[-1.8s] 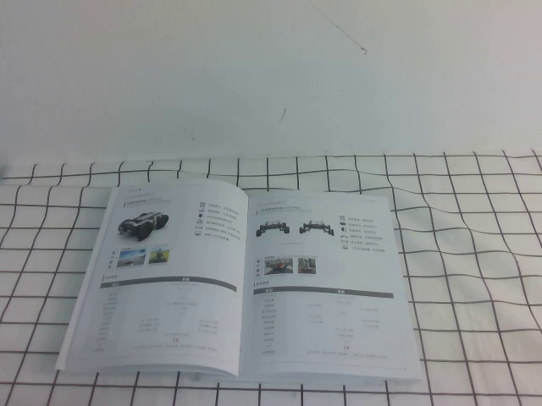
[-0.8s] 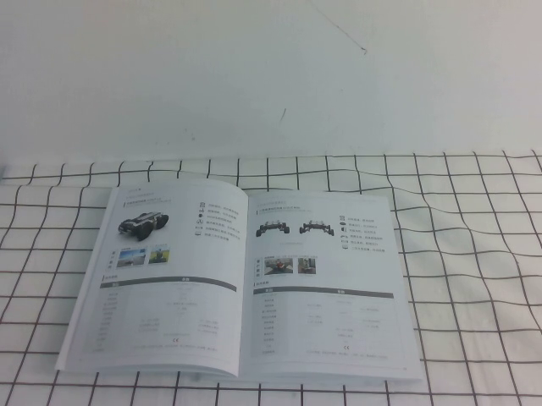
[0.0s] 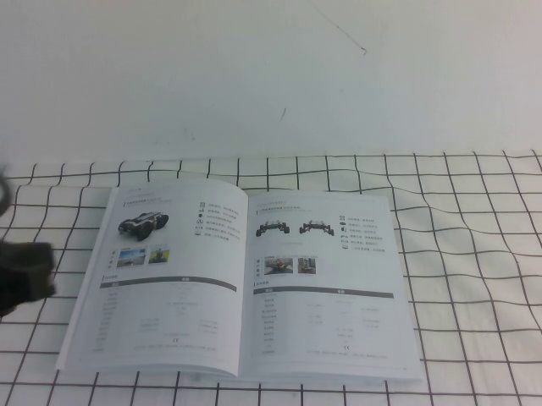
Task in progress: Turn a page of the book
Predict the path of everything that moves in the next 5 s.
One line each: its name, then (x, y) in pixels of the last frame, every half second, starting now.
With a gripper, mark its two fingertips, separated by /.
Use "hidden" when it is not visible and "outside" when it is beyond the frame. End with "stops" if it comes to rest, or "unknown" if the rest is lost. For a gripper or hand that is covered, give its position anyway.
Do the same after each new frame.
robot's left gripper: (44, 252)/(44, 252) (163, 224)/(163, 224) (204, 282)/(204, 282) (205, 297)/(205, 297) (206, 297)/(206, 297) (206, 297)/(206, 297) (205, 296)/(205, 296) (205, 295)/(205, 295) (206, 297)/(206, 297) (216, 282)/(216, 282) (221, 288)/(221, 288)
robot's right gripper: outside outside (405, 274)/(410, 271) (377, 270)/(399, 265) (380, 286)/(403, 283) (354, 270)/(375, 271) (391, 275)/(415, 270) (383, 292)/(408, 288) (356, 286)/(378, 285) (372, 272)/(395, 266) (373, 277)/(396, 273)

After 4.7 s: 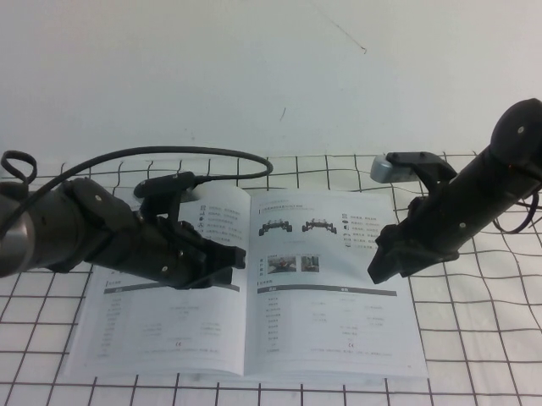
printed book page: (329, 282) (328, 281) (328, 281) (328, 280) (329, 280) (324, 276) (329, 279) (329, 278) (309, 264) (294, 253) (277, 247)
robot's left gripper: (224, 275)/(224, 275) (222, 293)/(222, 293) (224, 296)/(224, 296) (225, 295)/(225, 295) stops
robot's right gripper: (375, 273)/(399, 269) (372, 279)/(396, 275) (385, 289)/(411, 286) (376, 300)/(402, 297) (390, 296)/(416, 292) (356, 289)/(380, 289) (350, 285)/(374, 286) (380, 295)/(406, 293) (340, 284)/(362, 286) (308, 265)/(326, 270) (290, 245)/(304, 253)

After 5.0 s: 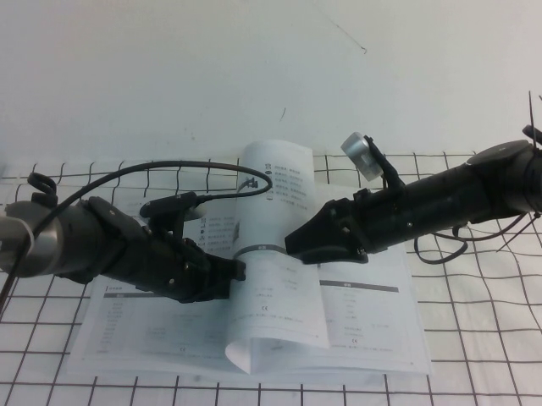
printed book page: (277, 247) (280, 243) (289, 242) (301, 243) (303, 243) (302, 243) (293, 243) (270, 229) (247, 220) (222, 230) (196, 239)
robot's left gripper: (228, 293)/(228, 293) (226, 286)/(226, 286) (198, 236)/(198, 236) (212, 272)/(212, 272) (244, 367)/(244, 367) (272, 377)/(272, 377) (271, 351)/(271, 351) (252, 334)/(252, 334) (238, 315)/(238, 315) (223, 319)/(223, 319) (187, 342)/(187, 342)
robot's right gripper: (290, 245)/(304, 253) (281, 230)/(291, 242) (280, 223)/(289, 235) (281, 222)/(292, 234) (281, 222)/(292, 233) (281, 222)/(292, 234) (273, 227)/(283, 239) (268, 207)/(276, 220) (313, 223)/(318, 221) (335, 280)/(335, 280) (313, 320)/(313, 320)

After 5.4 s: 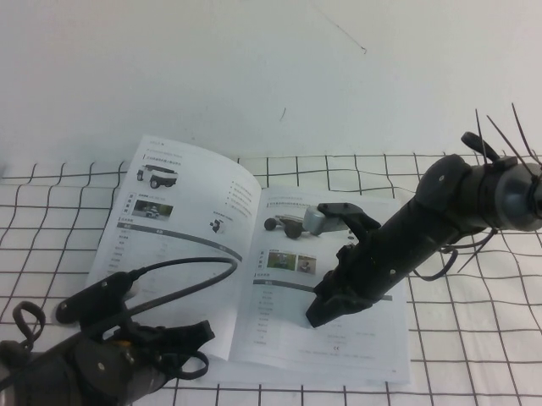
open book: (244, 271) (246, 274) (255, 281) (265, 291) stops
printed book page: (176, 247) (173, 253) (176, 258) (184, 280) (185, 298) (186, 292) stops
robot's left gripper: (174, 348)/(174, 348) (201, 378)/(201, 378) (250, 276)/(250, 276) (227, 262)/(227, 262) (214, 314)/(214, 314) (216, 248)/(216, 248) (176, 260)/(176, 260) (24, 311)/(24, 311) (6, 327)/(6, 328) (7, 334)/(7, 334) outside
robot's right gripper: (321, 327)/(321, 327) (327, 329)/(327, 329) (334, 333)/(335, 333) (351, 340)/(351, 340) (352, 338)/(352, 338) (369, 259)/(369, 259) (539, 153)/(539, 153) outside outside outside outside

